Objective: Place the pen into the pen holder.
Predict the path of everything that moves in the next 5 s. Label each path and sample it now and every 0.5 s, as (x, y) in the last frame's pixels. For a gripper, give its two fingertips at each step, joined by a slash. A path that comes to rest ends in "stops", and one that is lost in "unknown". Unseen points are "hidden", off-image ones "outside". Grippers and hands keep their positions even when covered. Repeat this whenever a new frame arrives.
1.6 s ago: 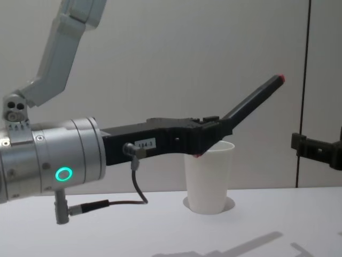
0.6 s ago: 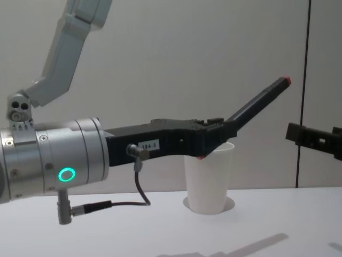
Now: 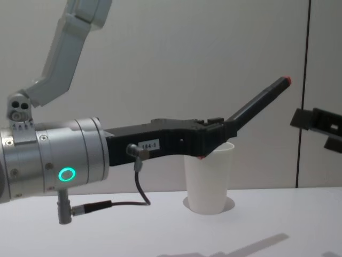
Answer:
black marker pen with red ends: (245, 118) (245, 118) (245, 118) (245, 118) (245, 118) (245, 118) (245, 118) (244, 118) (247, 121) (251, 125) (258, 124)
left gripper: (233, 129)/(220, 124) (233, 129)/(220, 124) (233, 129)/(220, 124) (233, 129)/(220, 124) (233, 129)/(220, 124) (233, 129)/(220, 124) (233, 129)/(220, 124) (233, 129)/(220, 124) (236, 129)/(218, 124) (242, 129)/(214, 123) (246, 130)/(211, 123)
right gripper: (295, 118)/(328, 142) (286, 102)/(312, 136) (278, 86)/(295, 130) (270, 77)/(283, 125) (263, 76)/(277, 124) (256, 75)/(271, 122) (252, 77)/(267, 118) (253, 86)/(264, 111) (254, 91)/(264, 108) (255, 92)/(265, 108) (260, 90)/(271, 105)

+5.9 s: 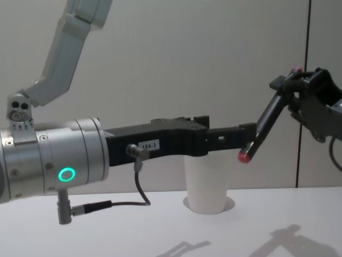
black marker pen with red ends: (270, 114) (281, 103) (276, 93) (269, 87) (261, 81) (252, 85) (242, 96) (222, 149) (213, 166) stops
right gripper: (275, 84)/(286, 98) (286, 74)/(297, 87) (284, 64)/(293, 77) (275, 60)/(284, 71) (267, 57)/(275, 66) (257, 60)/(265, 69) (245, 69)/(253, 77) (231, 68)/(246, 86) (224, 66)/(246, 91) (222, 65)/(246, 91) (230, 63)/(254, 87)

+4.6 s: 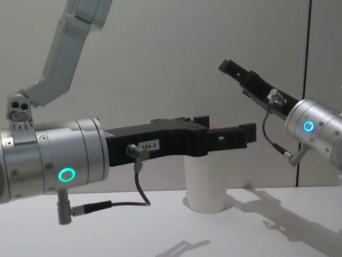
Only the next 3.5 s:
left gripper: (252, 132)/(204, 123) (252, 132)/(204, 123) (251, 132)/(203, 123) (230, 138)/(182, 125) (203, 138)/(156, 123) (178, 133)/(128, 116) (170, 131)/(120, 113) (170, 131)/(120, 113)
right gripper: (222, 65)/(246, 91) (232, 62)/(256, 85) (242, 59)/(267, 80) (250, 82)/(278, 100) (263, 109)/(304, 117) (281, 131)/(327, 130) (295, 141)/(341, 134) (295, 141)/(341, 134)

